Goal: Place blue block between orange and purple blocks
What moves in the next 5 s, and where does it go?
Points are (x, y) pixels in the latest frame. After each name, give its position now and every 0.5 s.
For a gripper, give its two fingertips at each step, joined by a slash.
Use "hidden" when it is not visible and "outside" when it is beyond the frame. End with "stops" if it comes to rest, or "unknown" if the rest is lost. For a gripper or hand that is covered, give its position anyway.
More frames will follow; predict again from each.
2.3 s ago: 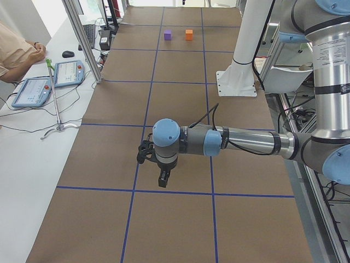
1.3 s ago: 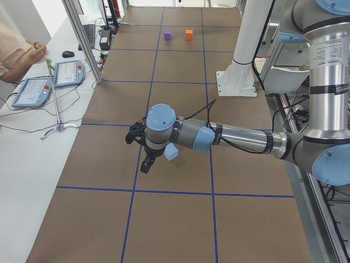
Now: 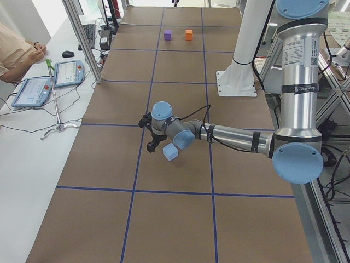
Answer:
light blue block: (171, 152) (171, 152) (172, 152) (173, 150) (170, 133) (168, 116) (169, 95) (171, 87) (172, 82) stops
robot's left gripper: (153, 151)/(164, 140) (163, 151)/(174, 142) (167, 153)/(178, 144) (168, 156)/(179, 148) (169, 154)/(177, 147) (167, 131)/(171, 124) (169, 99)/(171, 93) (172, 82)/(173, 77) (173, 83)/(174, 77) (171, 79)/(172, 71) (160, 77)/(164, 69)

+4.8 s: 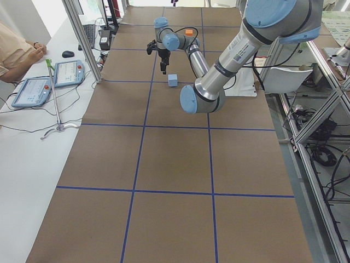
light blue block: (173, 81) hidden hidden hidden (173, 81) (173, 81) (173, 81) (173, 81) (171, 65) (169, 47) (167, 29)
robot's left gripper: (165, 75)/(167, 67) (146, 87)/(153, 79) (140, 117)/(145, 106) (141, 147)/(149, 132) (157, 181)/(164, 162) (163, 187)/(169, 168) (165, 188)/(171, 169) (165, 189)/(171, 169) (166, 189)/(172, 169) (167, 189)/(172, 169) (166, 186)/(169, 166)
robot's right gripper: (174, 10)/(172, 8) (170, 16)/(169, 15) (166, 28)/(166, 26) (170, 43)/(171, 39) (174, 63)/(174, 56) (175, 76)/(175, 69) (174, 84)/(174, 76) (174, 85)/(174, 79) (170, 79)/(170, 75) (163, 50)/(163, 46) (169, 34)/(169, 30)

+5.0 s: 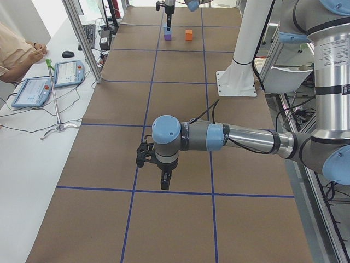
light blue block: (167, 29) (176, 25) (177, 29) (177, 33) (178, 34) stops
robot's right gripper: (169, 33)/(169, 30) (178, 30)/(178, 27) (178, 34)/(179, 31) (178, 39)/(179, 36) (178, 40)/(178, 35) (176, 27)/(175, 22) (177, 12)/(176, 7) stops

